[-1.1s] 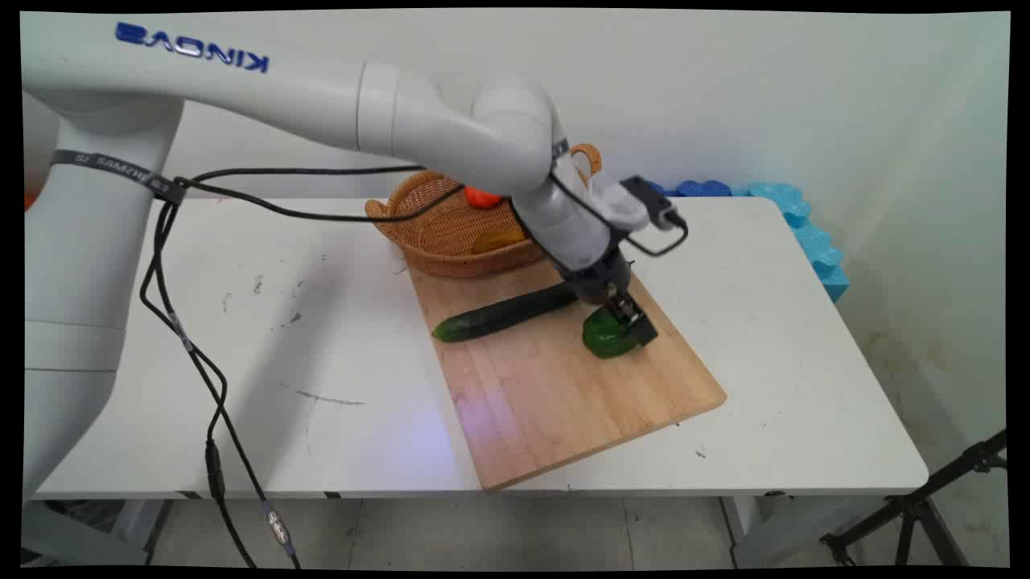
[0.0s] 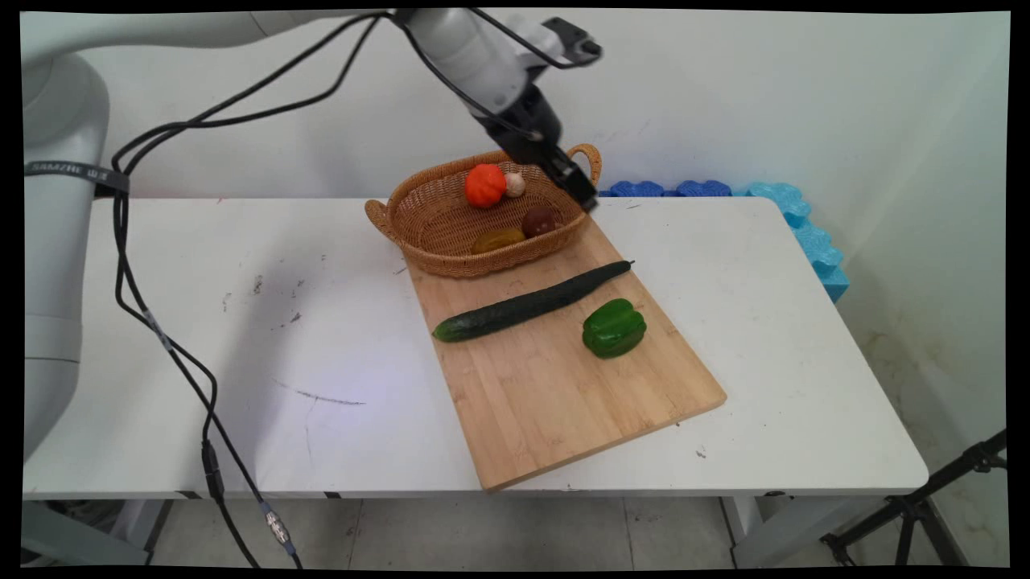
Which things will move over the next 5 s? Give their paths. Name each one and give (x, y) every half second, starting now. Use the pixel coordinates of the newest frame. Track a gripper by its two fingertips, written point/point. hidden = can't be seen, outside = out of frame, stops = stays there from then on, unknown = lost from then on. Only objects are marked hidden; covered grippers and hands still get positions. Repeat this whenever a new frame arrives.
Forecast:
yellow-brown potato: (499, 244) (499, 244) (499, 244) (500, 243) (500, 241) (502, 230) (505, 183) (521, 183) (525, 233) (525, 296) (525, 333)
black robot gripper: (589, 207)/(570, 183) (522, 206)/(508, 182) (507, 233)/(494, 211) (507, 239)/(495, 219) (507, 245)/(496, 227) (507, 232)/(496, 214) (510, 187)/(499, 169) (525, 189)/(512, 169) (526, 242)/(513, 219) (523, 307)/(511, 282) (521, 346)/(510, 320)

